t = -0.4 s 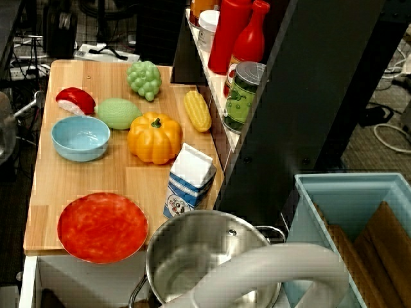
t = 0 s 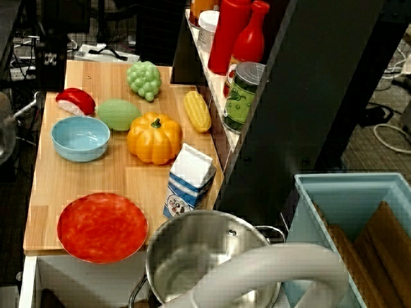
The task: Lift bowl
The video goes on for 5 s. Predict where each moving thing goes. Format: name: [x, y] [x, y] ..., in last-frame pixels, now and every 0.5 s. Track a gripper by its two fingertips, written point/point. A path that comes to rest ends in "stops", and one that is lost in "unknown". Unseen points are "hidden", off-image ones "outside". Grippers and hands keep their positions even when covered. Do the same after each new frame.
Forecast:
light blue bowl: [81, 138] [81, 138] [81, 138] [81, 138] [81, 138] [80, 138] [79, 133] [77, 127] [78, 124] [77, 106] [76, 79]
green toy lime: [119, 114] [119, 114] [119, 114] [119, 114] [119, 114] [119, 114] [119, 113] [118, 113] [124, 112] [127, 110] [125, 107]
black robot gripper: [51, 90]/[61, 73] [53, 105]/[63, 87] [54, 119]/[65, 102] [57, 131]/[68, 113] [56, 137]/[67, 118] [57, 147]/[68, 127] [65, 150]/[73, 130] [74, 144]/[78, 132] [75, 138]/[78, 130] [74, 116]/[77, 109] [74, 83]/[77, 77]

